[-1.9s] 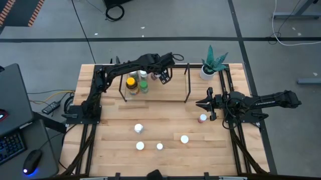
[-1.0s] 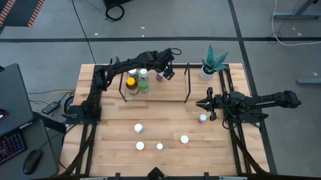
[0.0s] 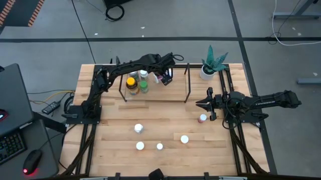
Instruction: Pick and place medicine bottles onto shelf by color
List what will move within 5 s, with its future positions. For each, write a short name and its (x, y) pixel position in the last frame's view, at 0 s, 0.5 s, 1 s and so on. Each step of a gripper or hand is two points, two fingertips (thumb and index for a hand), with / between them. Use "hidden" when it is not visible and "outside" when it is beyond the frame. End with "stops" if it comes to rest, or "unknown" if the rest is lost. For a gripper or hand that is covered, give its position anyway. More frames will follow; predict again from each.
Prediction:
white bottle with purple label: (159, 77) (159, 74) (159, 71) hidden hidden (159, 70) stops
robot's left gripper: (160, 70)/(166, 77) (159, 64)/(165, 71) (162, 70)/(166, 76) (170, 65)/(173, 72) (171, 78)/(173, 83) (164, 87)/(165, 91) (159, 83)/(159, 86) (163, 78)/(163, 80) (159, 62)/(160, 64) (166, 60)/(167, 61) (171, 61)/(171, 61)

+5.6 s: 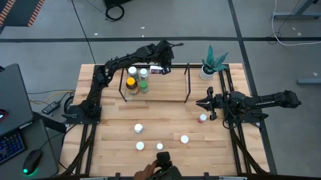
human hand: (159, 172)/(156, 161) (159, 171)/(156, 158) (159, 170)/(156, 157) stops
robot's left gripper: (168, 60)/(169, 62) (169, 60)/(171, 67) (165, 65)/(165, 70) (166, 65)/(167, 70) (165, 66)/(165, 71) stops

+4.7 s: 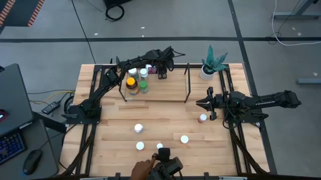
white bottle with purple label: (155, 69) (155, 69) (154, 69) (154, 69) (152, 69) (150, 69) (150, 69) (151, 69) (157, 63) (166, 73) (174, 83)
human hand: (156, 168)/(154, 156) (156, 168)/(154, 156) (155, 168)/(152, 156) (152, 167)/(149, 154) (150, 167)/(147, 154) (150, 167)/(146, 154) (150, 168)/(147, 154) (153, 167)/(150, 154) (158, 170)/(156, 157) outside outside
robot's left gripper: (164, 66)/(164, 70) (164, 66)/(164, 70) (163, 66)/(163, 69) (159, 62)/(160, 70) (158, 65)/(159, 73) (157, 67)/(159, 73) (158, 67)/(159, 73) (159, 67)/(160, 73) (166, 59)/(168, 66) (180, 65)/(180, 71) (183, 79)/(183, 86)

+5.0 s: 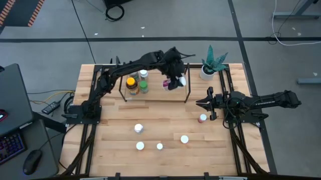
white bottle with purple label: (174, 83) (181, 82) (188, 76) (192, 68) (192, 62) (193, 59) (193, 60) (195, 65) (194, 65) (192, 69) (188, 74)
robot's left gripper: (183, 79)/(183, 86) (189, 79)/(187, 87) (195, 69)/(194, 78) (198, 61)/(199, 71) (195, 54)/(199, 64) (195, 52)/(201, 62) (195, 51)/(201, 61) (197, 56)/(202, 67) (196, 56)/(201, 66) (195, 54)/(202, 68) (186, 55)/(194, 72)
robot's right gripper: (196, 104)/(196, 102) (196, 104)/(196, 102) (201, 97)/(201, 95) (199, 82)/(200, 79) (193, 79)/(200, 66) (192, 75)/(201, 61) (186, 70)/(195, 57) (186, 75)/(194, 59) (186, 72)/(192, 59) (185, 74)/(190, 60) (183, 76)/(189, 62)

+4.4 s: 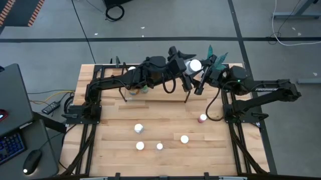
white bottle with purple label: (193, 67) (189, 73) (184, 78) (182, 82) (172, 87) (165, 84) (157, 81) (154, 81) (152, 83) (153, 75) (156, 73)
robot's left gripper: (195, 55)/(201, 68) (187, 52)/(195, 69) (178, 70)/(183, 84) (160, 67)/(164, 79) (143, 69)/(148, 80) (129, 84)/(132, 93) (124, 95)/(125, 103) (125, 108)/(123, 114) stops
robot's right gripper: (184, 74)/(190, 60) (184, 76)/(189, 62) (179, 86)/(182, 73) (178, 87)/(181, 74) (168, 91)/(170, 79) (159, 91)/(165, 80) (150, 85)/(158, 74) (148, 82)/(156, 73) (145, 86)/(153, 77) (148, 76)/(157, 69) (152, 74)/(161, 68)

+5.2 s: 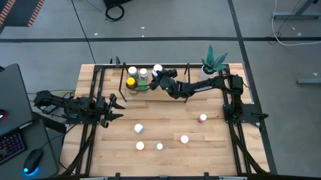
robot's right gripper: (152, 74)/(161, 69) (152, 77)/(161, 72) (153, 75)/(162, 70) (153, 76)/(161, 71) (154, 73)/(164, 69) (155, 77)/(164, 73) (153, 78)/(163, 73) (150, 75)/(161, 69) (151, 75)/(161, 68) (155, 82)/(163, 75) (155, 84)/(162, 77)

